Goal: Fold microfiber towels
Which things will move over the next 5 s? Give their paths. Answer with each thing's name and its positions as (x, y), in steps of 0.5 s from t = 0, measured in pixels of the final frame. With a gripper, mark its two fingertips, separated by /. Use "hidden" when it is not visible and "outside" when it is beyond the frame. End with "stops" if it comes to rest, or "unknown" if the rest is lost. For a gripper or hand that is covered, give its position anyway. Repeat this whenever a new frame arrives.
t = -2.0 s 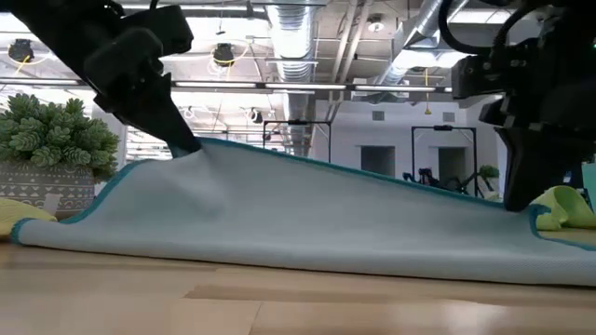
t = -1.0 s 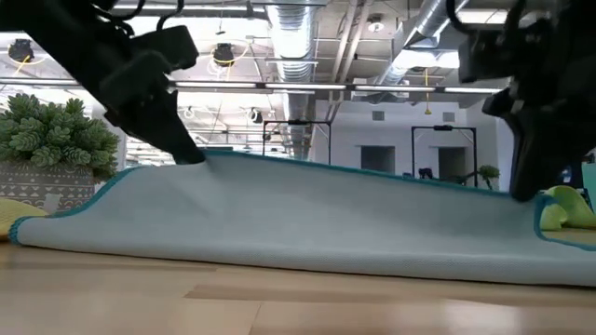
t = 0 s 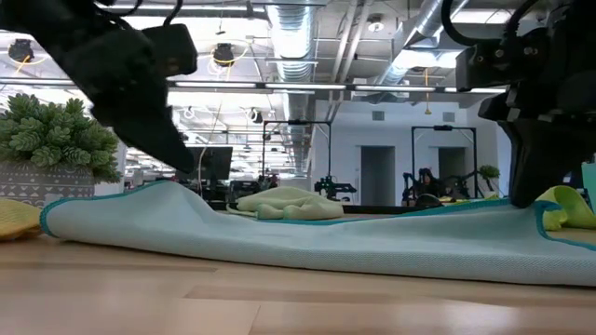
light blue towel with teal trim: (303, 239) (301, 240) (298, 240) (298, 240) (298, 240) (301, 237) (301, 235) (300, 234) (300, 237) (310, 254) (328, 256)
robot's left gripper: (190, 172)/(190, 169) (119, 239)/(112, 240) (85, 204)/(73, 199) (151, 183)/(149, 179) (231, 146)/(239, 142) (200, 212)/(206, 220) (217, 176)/(224, 180) (230, 157)/(239, 156) (220, 174)/(228, 172) (184, 194)/(192, 194) (197, 217)/(205, 223)
robot's right gripper: (520, 203)/(520, 203) (521, 203)/(521, 203) (533, 205)/(532, 205) (531, 205)/(530, 204) (519, 204)/(518, 204) (519, 204)/(518, 203) (482, 180)/(481, 179) (466, 178)/(461, 168) (496, 196)/(465, 198) outside/(567, 64) (440, 248)/(438, 245)

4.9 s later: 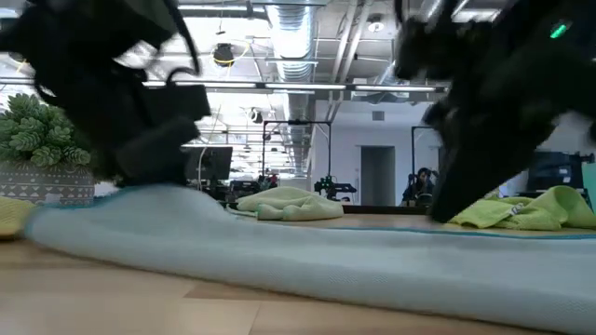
light blue towel with teal trim: (319, 258) (356, 252) (363, 252) (372, 262) (372, 262) (390, 266) (399, 268) (386, 269) (288, 267) (210, 265) (297, 259)
robot's left gripper: (188, 223)/(196, 227) (243, 159)/(251, 164) (213, 199)/(219, 201) (234, 187)/(242, 191) (257, 178)/(263, 176) (253, 244)/(257, 249) (277, 183)/(281, 188) (273, 204)/(273, 205) (257, 196)/(255, 202) (285, 195)/(282, 197) (279, 200)/(274, 200)
robot's right gripper: (438, 222)/(437, 221) (446, 176)/(444, 176) (396, 242)/(396, 241) (374, 130)/(372, 133) (370, 214)/(369, 212) (341, 234)/(341, 234) (389, 176)/(389, 175) (396, 210)/(391, 210) (417, 231)/(405, 234) (413, 185)/(407, 186) (421, 236)/(416, 232)

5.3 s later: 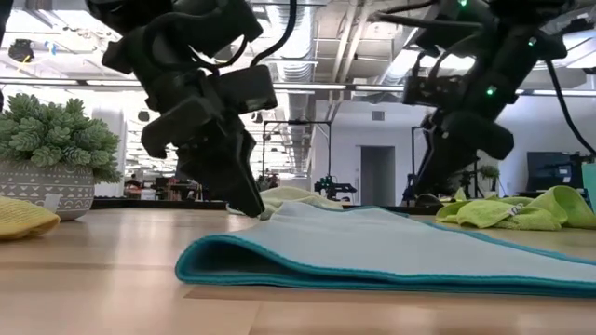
light blue towel with teal trim: (377, 254) (377, 254) (383, 249) (388, 245) (392, 241) (355, 237) (299, 231) (303, 227) (320, 224) stops
robot's left gripper: (262, 212)/(258, 216) (273, 205)/(270, 208) (277, 203)/(272, 208) (277, 204)/(274, 209) (284, 200)/(278, 200) (298, 245)/(291, 248) (254, 179)/(247, 184) (222, 231)/(211, 237) (202, 165)/(192, 162) (175, 167)/(152, 170) (158, 174)/(125, 182)
robot's right gripper: (418, 189)/(417, 186) (402, 213)/(403, 210) (398, 222)/(397, 223) (399, 217)/(399, 217) (418, 185)/(417, 186) (427, 187)/(427, 187) (453, 197)/(453, 197) (451, 200)/(447, 201) (457, 171)/(440, 174) (473, 156)/(453, 161) (469, 150)/(450, 156)

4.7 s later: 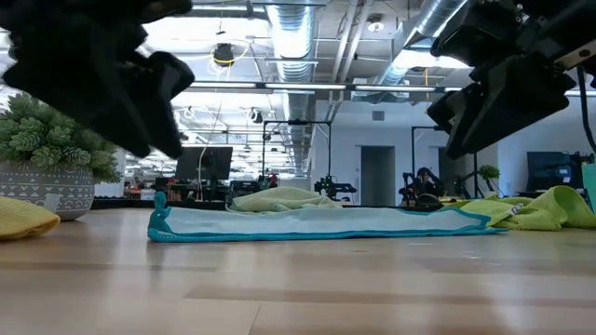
light blue towel with teal trim: (319, 223) (319, 223) (319, 223) (297, 214) (282, 207) (284, 207) (284, 207) (284, 207) (281, 203) (276, 197) (273, 196)
teal plastic bin: (590, 187) (590, 187) (590, 187) (590, 187) (589, 189) (584, 193) (591, 196) hidden hidden (560, 201) (560, 201)
robot's left gripper: (174, 160)/(143, 161) (165, 183)/(144, 190) (160, 235)/(147, 243) (177, 189)/(177, 189) (191, 103)/(191, 103) (171, 128)/(171, 128) (168, 133)/(168, 133) (171, 132)/(171, 132) (173, 130)/(173, 130) (185, 104)/(185, 104) (176, 94)/(176, 94)
robot's right gripper: (468, 149)/(449, 156) (494, 154)/(471, 160) (534, 135)/(501, 142) (495, 134)/(471, 141) (494, 193)/(465, 185) (486, 212)/(453, 196) (467, 215)/(442, 197) (520, 77)/(489, 79) outside (498, 104)/(480, 105) (463, 197)/(437, 195)

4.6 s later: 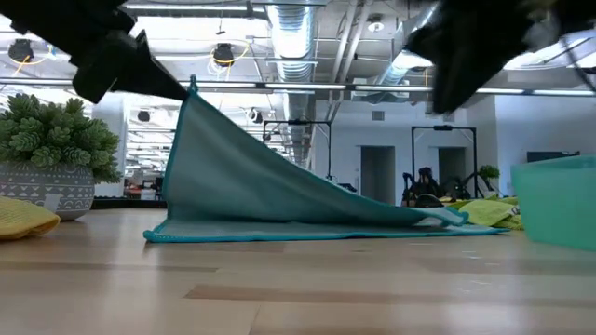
light blue towel with teal trim: (276, 196) (272, 196) (269, 195) (250, 193) (209, 189) (202, 191) (203, 195) (205, 199) (273, 184) (293, 183) (301, 185)
robot's left gripper: (185, 95)/(185, 95) (176, 93)/(176, 93) (175, 94)/(175, 94) (173, 82)/(173, 82) (150, 42)/(150, 42) (150, 49)/(150, 49) (150, 63)/(150, 63) (151, 62)/(151, 62) (181, 69)/(181, 69) (226, 19)/(226, 19) (229, 85)/(229, 85)
robot's right gripper: (448, 113)/(435, 115) (475, 210)/(444, 207) (445, 219)/(434, 216) (456, 194)/(454, 194) (402, 191)/(380, 186) (323, 191)/(299, 177) (293, 227)/(278, 216) (282, 157)/(282, 156) (359, 64)/(359, 64) (414, 8)/(414, 8) (386, 108)/(386, 108)

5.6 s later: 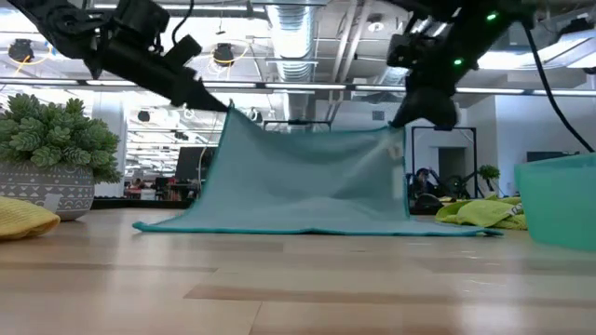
light blue towel with teal trim: (310, 188) (313, 193) (311, 183) (313, 184) (317, 200) (317, 197) (319, 201) (323, 209) (323, 221) (316, 223) (293, 227)
robot's left gripper: (227, 109)/(227, 109) (195, 136)/(195, 136) (211, 129)/(211, 129) (235, 107)/(235, 107) (193, 150)/(193, 150) (174, 153)/(174, 153) (168, 153)/(168, 153) (161, 159)/(161, 159) (167, 154)/(155, 152) (177, 224)/(171, 227) (164, 176)/(159, 177)
robot's right gripper: (395, 125)/(395, 125) (437, 146)/(436, 146) (434, 154)/(434, 153) (397, 130)/(397, 130) (439, 166)/(438, 166) (467, 173)/(466, 173) (477, 176)/(474, 175) (486, 171)/(473, 169) (482, 170)/(459, 170) (426, 231)/(420, 230) (400, 183)/(394, 181)

